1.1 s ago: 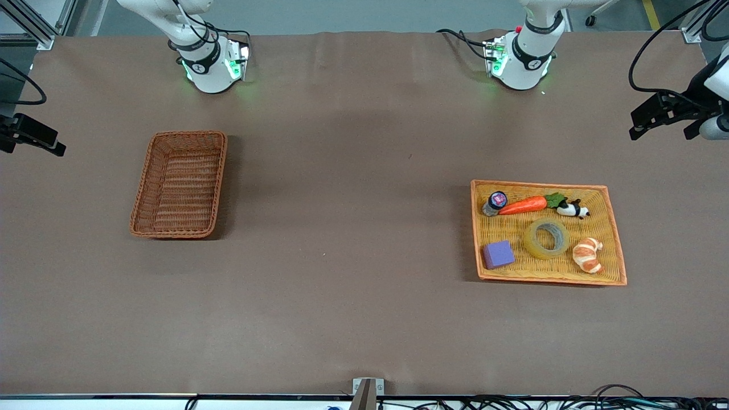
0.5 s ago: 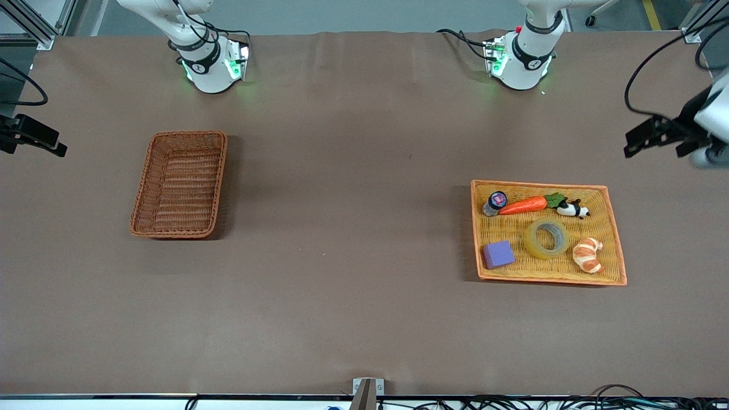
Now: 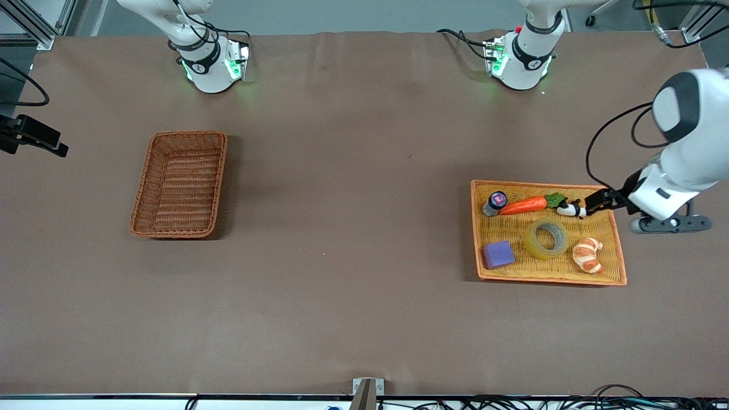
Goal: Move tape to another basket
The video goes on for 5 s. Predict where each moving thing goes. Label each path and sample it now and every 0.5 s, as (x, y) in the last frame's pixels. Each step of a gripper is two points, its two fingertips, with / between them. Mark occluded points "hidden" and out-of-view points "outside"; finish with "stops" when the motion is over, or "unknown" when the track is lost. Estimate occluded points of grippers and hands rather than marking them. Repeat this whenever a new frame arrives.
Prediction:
yellow tape roll: (546, 238) (546, 238) (546, 238) (548, 239) (518, 233) (423, 215) (348, 202) (334, 202) stops
robot's left gripper: (588, 213)/(626, 212) (559, 233)/(590, 232) (552, 237)/(577, 236) (561, 242)/(567, 241) (547, 232)/(555, 231) (432, 212)/(439, 210) (354, 197)/(361, 194) (344, 198)/(351, 196) (340, 216)/(361, 209) (459, 254)/(497, 241) (569, 216)/(616, 209)
robot's right gripper: (18, 149)/(64, 152) (18, 149)/(64, 152) (18, 149)/(65, 152) (18, 149)/(65, 152) (18, 149)/(65, 152) (18, 149)/(65, 152) (18, 149)/(65, 152) (24, 150)/(71, 152) (102, 174)/(147, 167) (212, 210)/(249, 203) (287, 205)/(319, 200)

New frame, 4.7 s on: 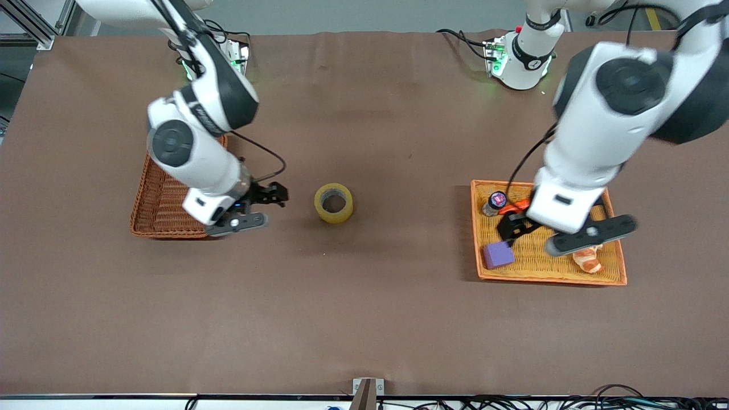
yellow tape roll: (334, 203) (334, 203) (334, 203) (334, 203) (330, 202) (262, 193) (194, 185) (177, 182) (183, 181) stops
robot's left gripper: (511, 242)/(554, 230) (602, 200)/(650, 196) (616, 160)/(665, 157) (621, 152)/(670, 148) (617, 153)/(665, 149) stops
robot's right gripper: (248, 210)/(282, 203) (299, 202)/(330, 197) (307, 202)/(336, 197) (310, 206)/(332, 202) (315, 206)/(322, 206) (244, 204)/(252, 204) (155, 189)/(163, 188) (162, 184)/(169, 182) (163, 184)/(169, 182) (163, 185)/(176, 182) (108, 191)/(143, 187)

